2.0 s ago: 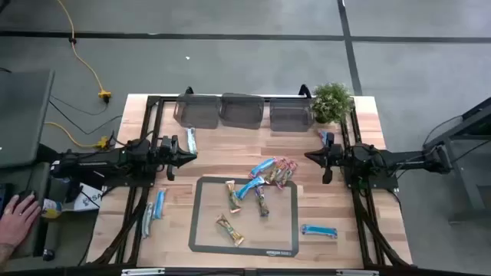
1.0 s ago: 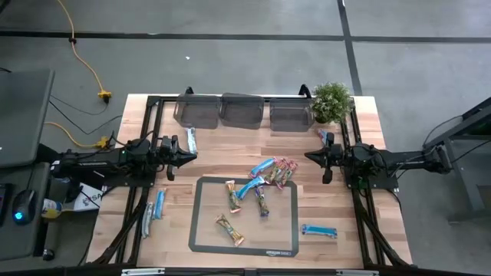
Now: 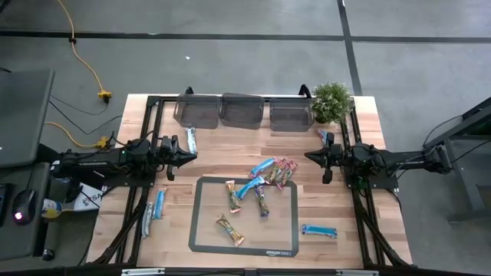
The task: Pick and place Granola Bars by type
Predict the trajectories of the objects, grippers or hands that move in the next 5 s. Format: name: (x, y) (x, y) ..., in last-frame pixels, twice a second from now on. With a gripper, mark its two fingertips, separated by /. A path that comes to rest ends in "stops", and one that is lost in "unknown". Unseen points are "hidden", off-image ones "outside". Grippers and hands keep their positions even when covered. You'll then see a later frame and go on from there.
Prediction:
robot's right gripper: (304, 155)/(304, 155) (304, 155)/(304, 155) (304, 155)/(304, 155) (306, 145)/(306, 145) (306, 146)/(306, 146) (308, 145)/(308, 145) (331, 113)/(331, 113) (349, 81)/(350, 81) (355, 77)/(363, 74) (346, 86)/(353, 82) (325, 131)/(331, 127)

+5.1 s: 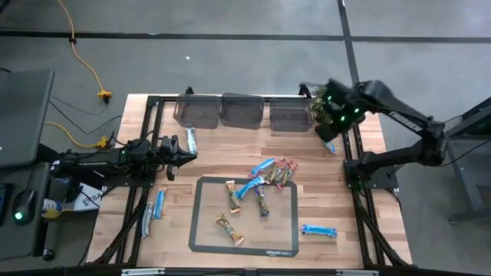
robot's right gripper: (326, 139)/(332, 135) (338, 161)/(345, 157) (331, 157)/(338, 153) (305, 147)/(312, 145) (309, 153)/(317, 151) (310, 145)/(317, 143) (317, 142)/(324, 139) (321, 145)/(327, 142) (315, 138)/(324, 133) (327, 146)/(337, 140) (325, 150)/(335, 146)

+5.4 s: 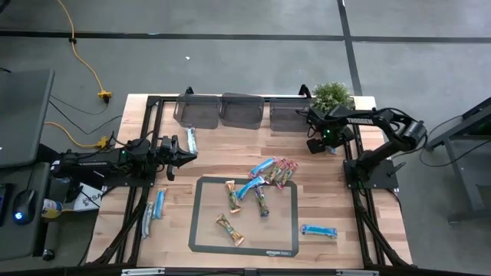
blue granola bar: (327, 141) (325, 143) (325, 143) (325, 143) hidden hidden (265, 118) (287, 83) (298, 63) (281, 88) (285, 105)
robot's right gripper: (325, 152)/(335, 148) (324, 153)/(331, 150) (325, 152)/(330, 151) (323, 150)/(327, 149) (317, 157)/(321, 156) (288, 164)/(290, 162) (260, 138)/(261, 137) (278, 93)/(281, 89) (301, 70)/(304, 65) (289, 97)/(290, 93) (296, 108)/(295, 104)

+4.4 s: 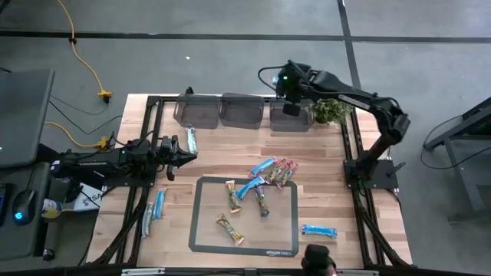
blue granola bar: (280, 84) (284, 101) (286, 110) (287, 113) hidden hidden (288, 117) stops
robot's right gripper: (289, 93)/(290, 89) (294, 107)/(293, 103) (297, 112)/(296, 108) (299, 112)/(299, 106) (291, 113)/(293, 104) (282, 127)/(283, 119) (287, 152)/(280, 143) (297, 177)/(290, 169) (298, 184)/(290, 176) (287, 184)/(279, 177) (287, 181)/(280, 174)

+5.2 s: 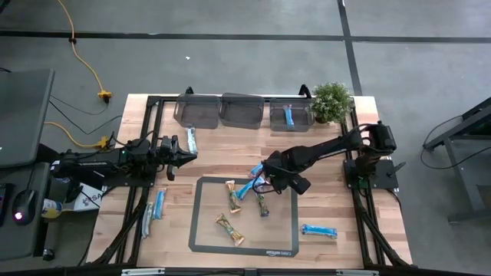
pink granola bar: hidden hidden hidden hidden hidden hidden (250, 166) (252, 130) (270, 75) (282, 71) (291, 91)
robot's right gripper: (288, 181)/(281, 174) (295, 184)/(288, 176) (292, 181)/(286, 174) (289, 180)/(286, 175) (287, 178)/(285, 174) (276, 179)/(275, 176) (243, 171)/(242, 167) (248, 133)/(249, 127) (264, 77)/(268, 71) (279, 73)/(283, 70) (287, 96)/(291, 95)

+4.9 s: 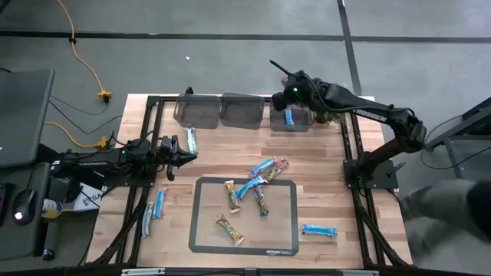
pink granola bar: (290, 86) (293, 113) (288, 115) (283, 115) (280, 115) (279, 116) (279, 116) (279, 116) hidden hidden (279, 116)
robot's right gripper: (285, 91)/(289, 90) (292, 106)/(296, 105) (290, 108)/(294, 107) (288, 108)/(292, 107) (285, 108)/(292, 106) (279, 99)/(285, 96) (268, 82)/(273, 77) (254, 93)/(257, 85) (261, 125)/(263, 115) (268, 155)/(268, 146) (293, 197)/(292, 187)

